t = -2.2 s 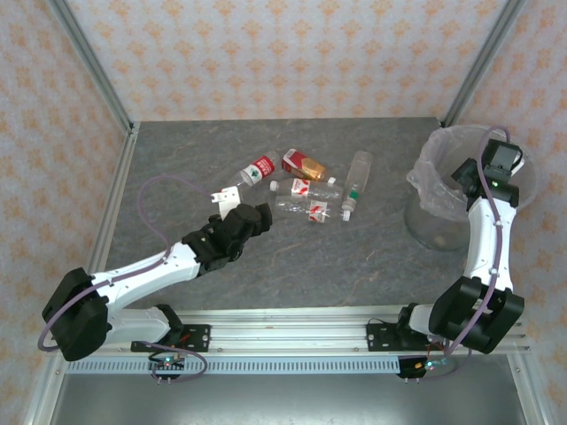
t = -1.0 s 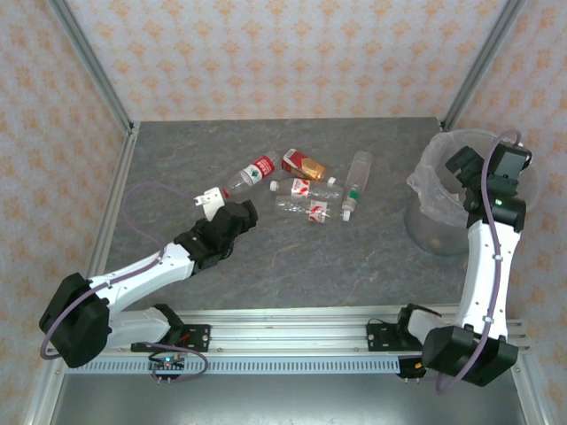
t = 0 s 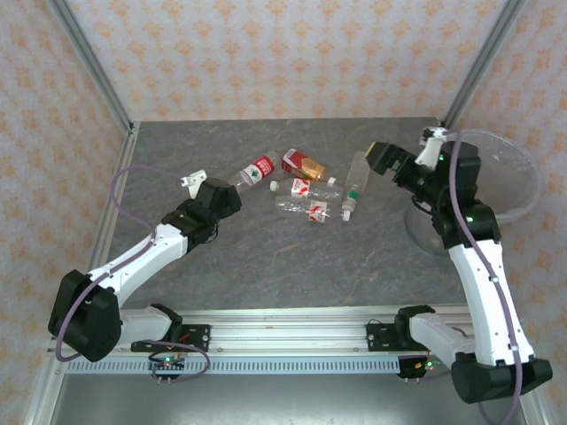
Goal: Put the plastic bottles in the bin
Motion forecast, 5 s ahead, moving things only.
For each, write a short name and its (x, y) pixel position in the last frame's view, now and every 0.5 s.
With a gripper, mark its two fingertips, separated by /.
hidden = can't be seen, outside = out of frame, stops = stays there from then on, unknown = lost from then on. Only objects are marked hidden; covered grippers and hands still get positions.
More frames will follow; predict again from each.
clear bottle with green label: (357, 181) (357, 181) (357, 181) (357, 181) (356, 181) (359, 177) (363, 172) (376, 158) (421, 149) (464, 152) hidden
robot's left gripper: (198, 206)/(229, 193) (201, 209)/(231, 197) (199, 211)/(229, 199) (197, 213)/(227, 200) (195, 216)/(225, 203) (195, 216)/(225, 203) (197, 217)/(227, 204) (203, 217)/(232, 204) (218, 212)/(245, 199) (225, 205)/(252, 192) (229, 202)/(256, 188)
robot's right gripper: (372, 149)/(397, 161) (334, 170)/(367, 174) (344, 167)/(374, 174) (347, 163)/(375, 172) (351, 169)/(371, 176) (355, 174)/(370, 178) (356, 155)/(373, 158) (368, 138)/(386, 141) (420, 125)/(440, 132) (483, 120)/(502, 133) (502, 145)/(523, 155)

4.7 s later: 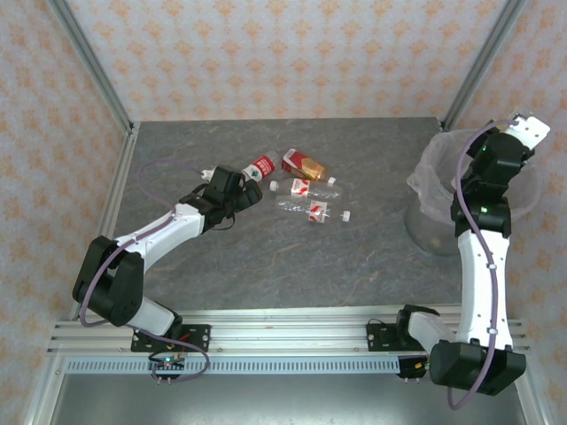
clear bottle with green label: (482, 153) hidden (493, 179) hidden hidden hidden hidden hidden hidden hidden hidden
robot's left gripper: (226, 204)/(253, 191) (228, 201)/(255, 187) (228, 201)/(254, 186) (221, 197)/(248, 183) (213, 196)/(242, 184) (204, 199)/(235, 190) (203, 191)/(235, 193) (207, 185)/(236, 196) (217, 187)/(239, 201) (225, 193)/(241, 202) (229, 196)/(238, 202)
robot's right gripper: (501, 126)/(520, 139) (498, 151)/(519, 159) (487, 164)/(516, 171) (483, 160)/(523, 176) (455, 156)/(488, 177) (409, 140)/(439, 155) (355, 152)/(387, 159) (340, 156)/(370, 162) (340, 161)/(370, 168) (346, 162)/(377, 168) (347, 162)/(379, 168)

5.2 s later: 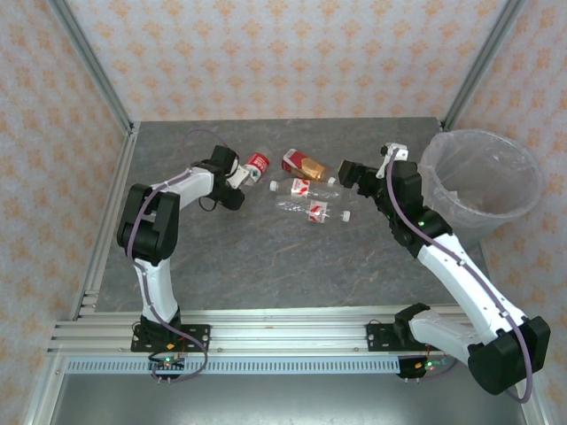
red-capped bottle with red label: (252, 173) (251, 169) (251, 166) (263, 167) (293, 174) (309, 177) (310, 178) (311, 180) (315, 179) (323, 179) (337, 175)
robot's left gripper: (229, 199)/(237, 203) (228, 198)/(237, 202) (231, 194)/(241, 196) (255, 207)/(264, 208) (281, 216)/(291, 220) (293, 215)/(302, 220) (295, 217)/(304, 222) (295, 218)/(304, 222) (293, 215)/(310, 224) (275, 199)/(303, 210) (234, 194)/(265, 190)
robot's right gripper: (348, 163)/(379, 169) (349, 165)/(380, 172) (342, 165)/(371, 173) (336, 161)/(362, 170) (314, 157)/(335, 168) (301, 159)/(318, 170) (294, 163)/(310, 173) (299, 165)/(310, 171) (305, 164)/(314, 169) (313, 162)/(323, 166) (324, 161)/(335, 165)

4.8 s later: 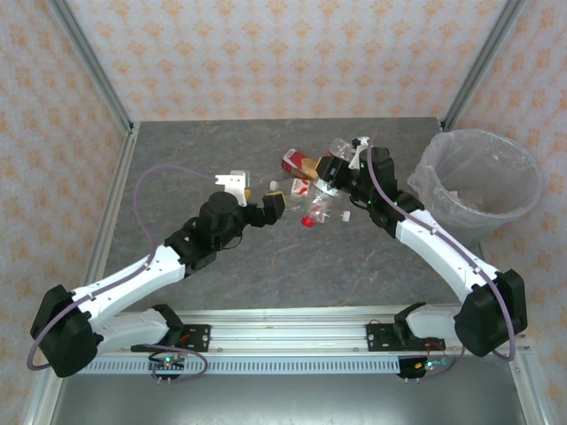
red-capped bottle with red label: (329, 179) (349, 169) (374, 156) (413, 147) (472, 145) hidden hidden hidden hidden (481, 201) (481, 201)
robot's left gripper: (250, 191)/(280, 194) (226, 201)/(258, 195) (228, 203)/(259, 197) (229, 204)/(260, 197) (228, 205)/(260, 199) (228, 205)/(260, 199) (229, 205)/(261, 199) (231, 207)/(263, 200) stops
robot's right gripper: (320, 162)/(330, 167) (337, 152)/(350, 156) (365, 139)/(380, 141) (411, 114)/(428, 118) (478, 120)/(495, 130) (522, 134)/(538, 147) (508, 157)/(526, 169) (477, 168)/(511, 185) (460, 158)/(497, 175) (398, 139)/(437, 144) (328, 166)/(361, 158)

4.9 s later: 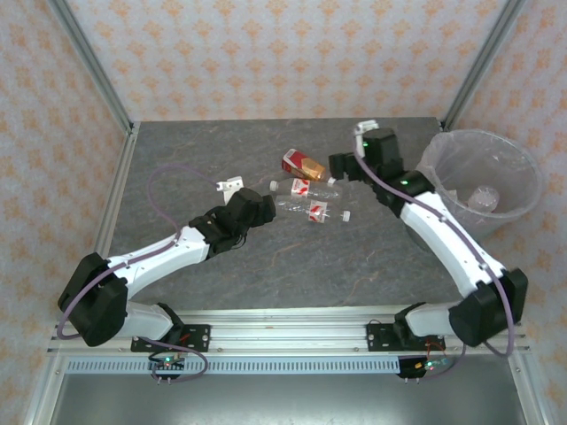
clear white-capped bottle with red and white label: (310, 210) (310, 210) (305, 211) (300, 211) (295, 212) (291, 212) (287, 212) (289, 214) (290, 216) (296, 212) (299, 204)
robot's left gripper: (235, 209)/(265, 201) (229, 212)/(260, 202) (220, 214)/(250, 201) (219, 217)/(249, 204) (220, 217)/(250, 204) (215, 218)/(244, 203) (200, 223)/(226, 205) (199, 225)/(225, 206) (200, 225)/(226, 207) (203, 227)/(229, 209) (207, 226)/(233, 208)
robot's right gripper: (338, 158)/(372, 151) (311, 197)/(339, 182) (308, 224)/(330, 204) (306, 232)/(326, 212) (298, 229)/(321, 211) (288, 234)/(309, 216) (281, 225)/(298, 211) (279, 225)/(293, 211) (286, 227)/(297, 216) (292, 228)/(303, 218) (294, 216)/(306, 206)

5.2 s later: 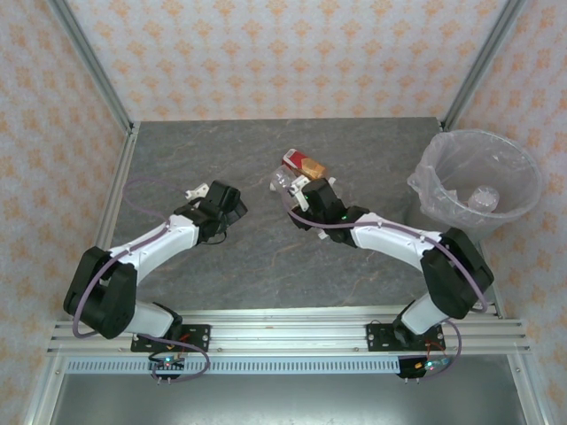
clear white-capped bottle with red and white label: (299, 199) (306, 186) (341, 163) (393, 142) (450, 132) (481, 133) (492, 138) (481, 160) (469, 185) stops
robot's left gripper: (209, 225)/(235, 207) (212, 225)/(237, 208) (219, 222)/(245, 204) (237, 210)/(262, 195) (253, 206)/(281, 200) (252, 205)/(280, 199) (249, 203)/(277, 197) (249, 203)/(277, 197) (247, 204)/(275, 198) (253, 195)/(282, 194) (256, 188)/(286, 191)
robot's right gripper: (295, 210)/(307, 201) (300, 200)/(314, 191) (325, 168)/(342, 163) (373, 146)/(392, 147) (432, 128)/(451, 135) (485, 126)/(503, 137) (492, 140)/(509, 151) (461, 142)/(485, 156) (458, 146)/(486, 163) (430, 142)/(459, 158) (382, 147)/(410, 153)

